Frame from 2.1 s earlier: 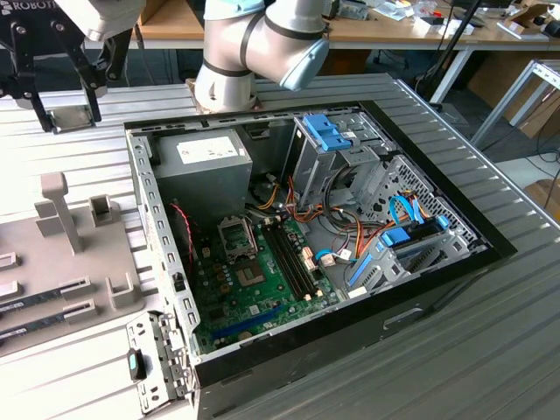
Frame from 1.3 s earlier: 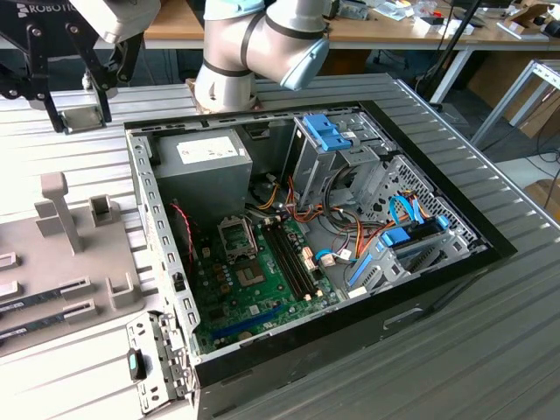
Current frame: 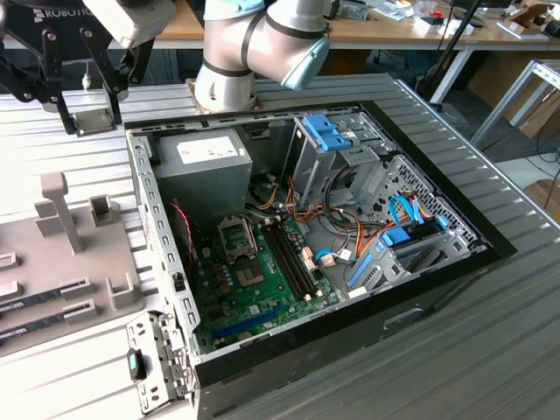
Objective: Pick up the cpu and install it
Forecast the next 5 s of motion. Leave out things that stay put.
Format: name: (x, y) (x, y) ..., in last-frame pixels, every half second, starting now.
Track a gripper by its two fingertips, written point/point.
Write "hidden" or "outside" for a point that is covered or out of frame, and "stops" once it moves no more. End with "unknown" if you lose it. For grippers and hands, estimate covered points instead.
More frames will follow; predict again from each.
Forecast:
silver square CPU chip: (94, 122) (117, 125) (122, 125) (127, 126) (131, 126) (136, 127) (140, 127) (144, 128) (149, 128) (153, 129) (157, 130)
gripper: (113, 118)/(73, 126) (136, 121)/(98, 129) (140, 122)/(103, 130) (144, 122)/(107, 130) (149, 123)/(112, 131) (153, 124)/(117, 131) (157, 124)/(122, 132) (161, 125)/(126, 132) (165, 125)/(130, 133) (169, 126)/(134, 133) (173, 126)/(138, 134)

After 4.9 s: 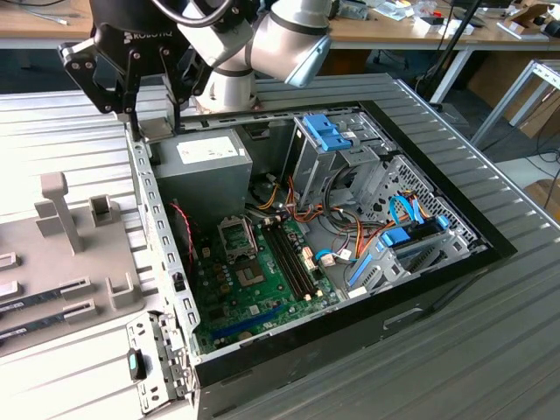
silver square CPU chip: (156, 129) (161, 130) (166, 131) (169, 131) (173, 132) (178, 132) (182, 132) (186, 133) (191, 133) (194, 134) (199, 134)
gripper: (172, 126)/(138, 134) (177, 127)/(143, 134) (181, 127)/(147, 135) (184, 128)/(151, 135) (188, 128)/(155, 136) (192, 129)/(160, 136) (197, 129)/(165, 137) (200, 130)/(169, 137) (204, 130)/(173, 137) (208, 131)/(177, 138) (212, 131)/(181, 138)

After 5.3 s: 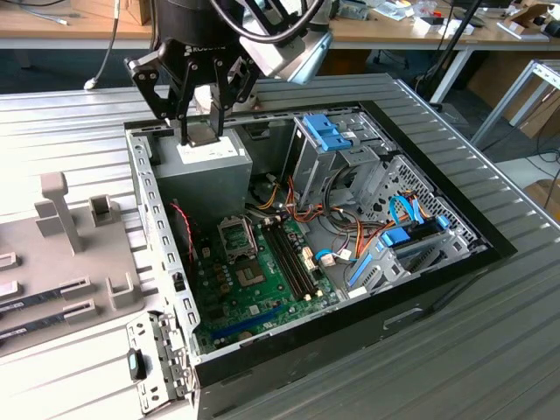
silver square CPU chip: (201, 135) (205, 135) (210, 135) (215, 136) (220, 136) (225, 137) (230, 138) (235, 138) (237, 140) (240, 142) (243, 144)
gripper: (215, 131)/(184, 138) (218, 131)/(188, 139) (222, 132)/(192, 139) (228, 132)/(198, 139) (234, 132)/(205, 139) (240, 132)/(212, 139) (244, 133)/(216, 140) (247, 135)/(219, 142) (250, 138)/(223, 145) (252, 140)/(225, 147) (255, 141)/(228, 148)

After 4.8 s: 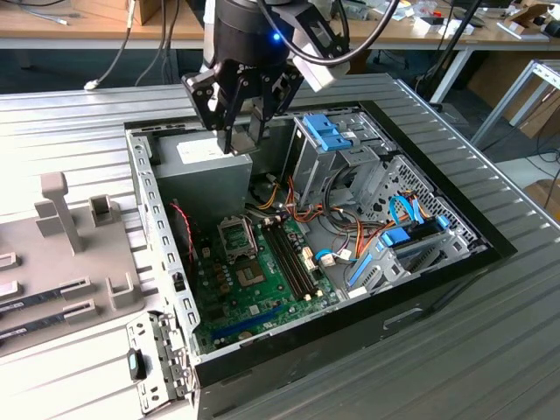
silver square CPU chip: (242, 144) (245, 145) (248, 145) (252, 146) (255, 147) (259, 148) (263, 148) (266, 149) (269, 149) (271, 149) (274, 150)
gripper: (253, 140)/(226, 147) (256, 141)/(230, 149) (259, 142)/(233, 149) (262, 143)/(236, 150) (266, 144)/(240, 151) (270, 144)/(244, 151) (273, 145)/(247, 152) (276, 146)/(251, 152) (279, 146)/(254, 153) (282, 147)/(257, 153) (284, 147)/(260, 154)

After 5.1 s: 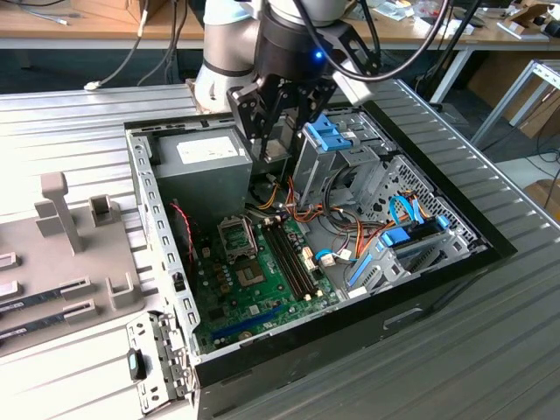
silver square CPU chip: (275, 150) (277, 151) (280, 151) (282, 152) (285, 152) (287, 153) (290, 153) (293, 153) (296, 154) (299, 155) (302, 156)
gripper: (284, 147)/(260, 154) (287, 148)/(263, 154) (289, 148)/(266, 155) (292, 148)/(269, 155) (294, 149)/(271, 156) (297, 149)/(274, 156) (299, 150)/(276, 156) (302, 150)/(280, 157) (305, 151)/(283, 158) (309, 151)/(287, 158) (311, 152)/(289, 159)

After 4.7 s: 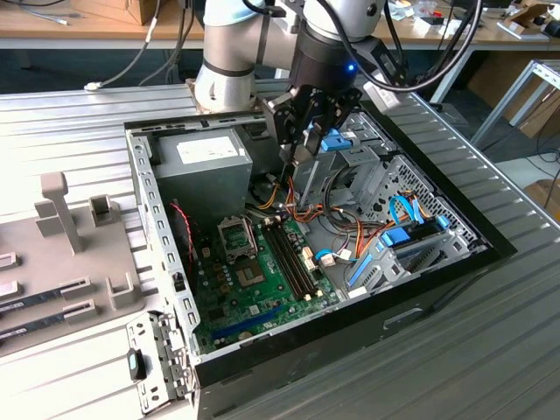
silver square CPU chip: (300, 155) (303, 157) (305, 161) (308, 168) (309, 171) (310, 174) (311, 176) (312, 177) (312, 179) stops
gripper: (310, 152)/(288, 158) (311, 154)/(290, 160) (315, 162)/(294, 169) (316, 165)/(295, 172) (318, 168)/(296, 176) (318, 170)/(296, 177) (319, 172)/(297, 180) (320, 174)/(298, 182) (320, 176)/(298, 183) stops

